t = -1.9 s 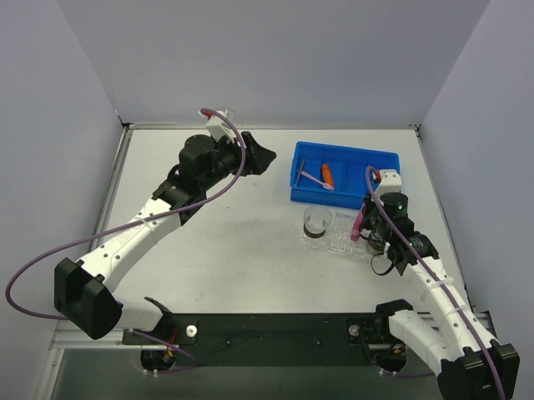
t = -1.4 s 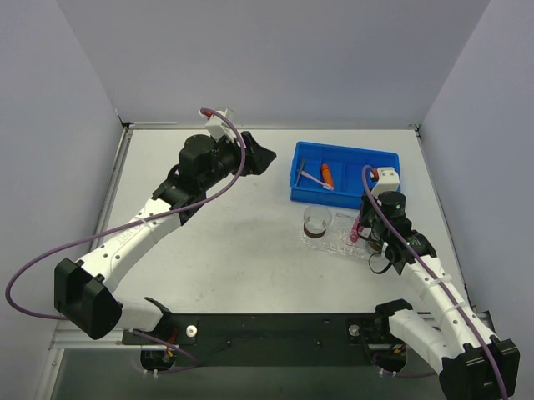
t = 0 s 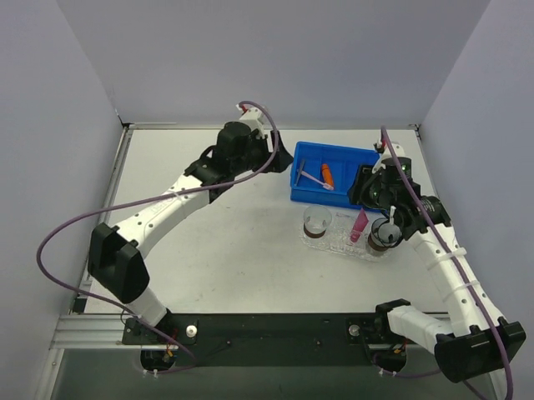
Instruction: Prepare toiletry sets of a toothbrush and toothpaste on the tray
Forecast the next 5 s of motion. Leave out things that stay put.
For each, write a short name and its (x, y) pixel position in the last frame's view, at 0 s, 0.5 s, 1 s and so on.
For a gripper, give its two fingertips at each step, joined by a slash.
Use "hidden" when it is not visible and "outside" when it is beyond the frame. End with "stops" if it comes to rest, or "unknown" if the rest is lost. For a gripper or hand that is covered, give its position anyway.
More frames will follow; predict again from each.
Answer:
orange toothpaste tube: (327, 175) (327, 175) (327, 175) (327, 175) (327, 175) (327, 175) (328, 175) (328, 175) (332, 172) (333, 158) (316, 147)
robot's left gripper: (273, 157)/(292, 158) (319, 158)/(332, 158) (278, 168)/(292, 168) (212, 160)/(226, 156) (195, 164)/(208, 160) (191, 166)/(205, 161) (190, 165)/(203, 160) (189, 165)/(203, 161) (189, 161)/(202, 157) (190, 155)/(204, 150) (200, 150)/(212, 144)
robot's right gripper: (350, 192)/(364, 194) (370, 191)/(383, 194) (354, 184)/(365, 188) (334, 164)/(344, 166) (323, 170)/(333, 171) (322, 177)/(333, 177) (323, 181)/(333, 181) (326, 181)/(332, 181) (329, 169)/(334, 168) (330, 157)/(335, 156) (313, 140)/(319, 138)

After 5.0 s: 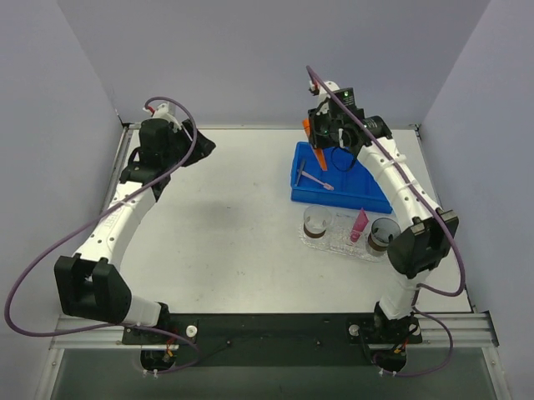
orange toothpaste tube: (315, 146) (297, 181) (293, 189) (290, 196) (291, 198) (271, 183) (269, 169) (274, 157) (279, 153) (283, 148) (286, 145)
robot's left gripper: (201, 150)/(214, 144) (224, 171)/(239, 162) (260, 181)/(275, 172) (272, 181)/(286, 173) (284, 180)/(290, 176) (255, 167)/(261, 162) (250, 138)/(254, 135) (256, 134)/(259, 131) (263, 133)/(266, 130) (265, 129)/(268, 126) (267, 126)/(269, 123)
robot's right gripper: (310, 142)/(316, 140) (291, 179)/(296, 177) (280, 191)/(285, 188) (281, 190)/(286, 187) (286, 191)/(291, 188) (311, 170)/(333, 167) (301, 166)/(312, 177) (296, 154)/(301, 167) (297, 150)/(299, 161) (297, 151)/(298, 161) (301, 151)/(302, 153)

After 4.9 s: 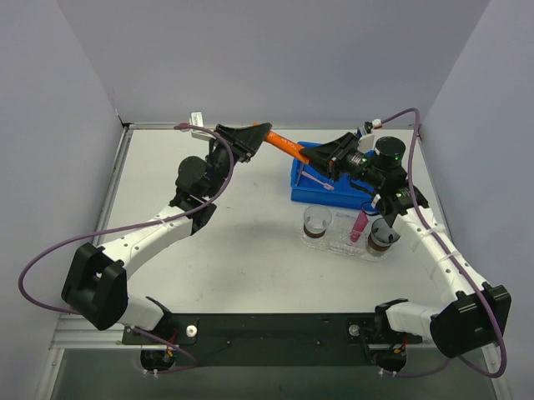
orange toothpaste tube: (285, 144) (296, 151) (314, 164) (345, 191) (356, 214) (356, 215) (353, 209) (352, 211) (352, 214) (351, 214) (350, 210)
robot's left gripper: (267, 126)/(269, 123) (272, 138)/(278, 134) (244, 143)/(254, 138) (234, 152)/(252, 152) (234, 159)/(252, 159) (234, 162)/(252, 161) (232, 165)/(249, 163) (233, 166)/(249, 163) (236, 169)/(252, 166) stops
robot's right gripper: (300, 152)/(301, 155) (312, 149)/(312, 151) (332, 162)/(333, 163) (364, 189)/(367, 190) (368, 207)/(371, 208) (361, 207)/(364, 207) (358, 199)/(361, 199) stops

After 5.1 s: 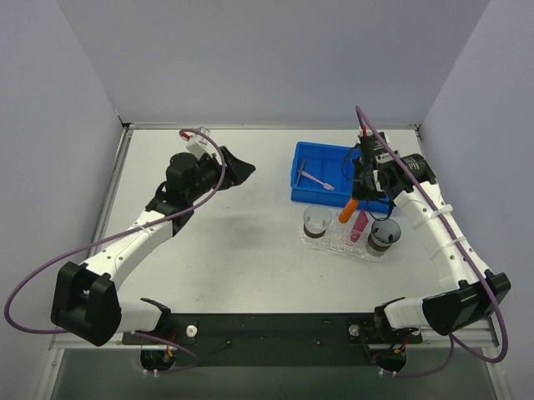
orange toothpaste tube: (350, 208) (351, 214) (351, 213) (351, 210) (351, 213) (349, 216) (346, 218) stops
robot's right gripper: (355, 196)/(358, 197) (356, 201)/(359, 201) (357, 200)/(360, 200) (357, 197)/(360, 197) (357, 199)/(360, 199) (354, 204)/(357, 204) (351, 208)/(354, 208) (347, 210)/(350, 210) (342, 209)/(351, 209) (334, 196)/(353, 196) (327, 183)/(342, 185)

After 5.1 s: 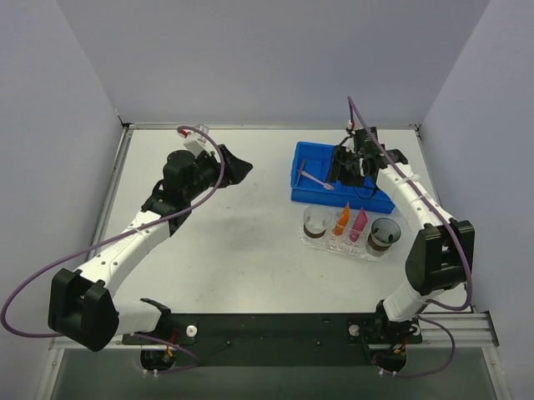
pale pink toothbrush: (317, 180) (317, 180) (317, 180) (317, 180) (320, 176) (324, 161) (338, 171) (354, 215) (361, 246) (364, 251) (366, 246)
robot's right gripper: (326, 181)/(341, 183) (324, 184)/(337, 186) (323, 186)/(335, 188) (325, 187)/(332, 189) (326, 183)/(332, 184) (330, 169)/(335, 171) (348, 180)/(354, 182) (363, 245)/(370, 247) (373, 273)/(379, 276) (370, 274)/(377, 279) (373, 258)/(380, 263)

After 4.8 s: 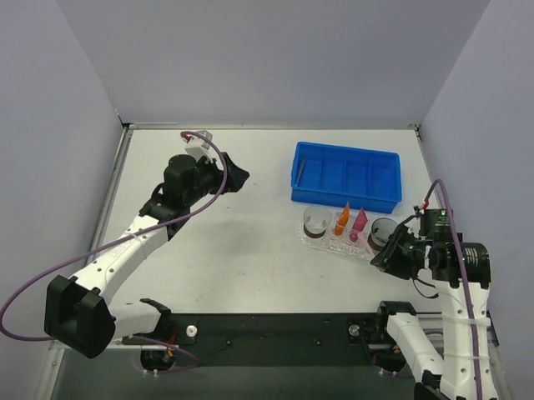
pale pink toothbrush: (367, 247) (365, 245) (365, 246) (365, 247) (364, 245) (362, 243) (360, 241) stops
robot's right gripper: (373, 262)/(380, 266) (371, 259)/(378, 263) (372, 259)/(378, 264) (371, 258)/(377, 263) (369, 254)/(375, 259) (368, 250)/(374, 254) (364, 248)/(370, 252) (363, 249)/(369, 253) (360, 248)/(372, 255) (360, 242)/(377, 252) (376, 204)/(393, 213)

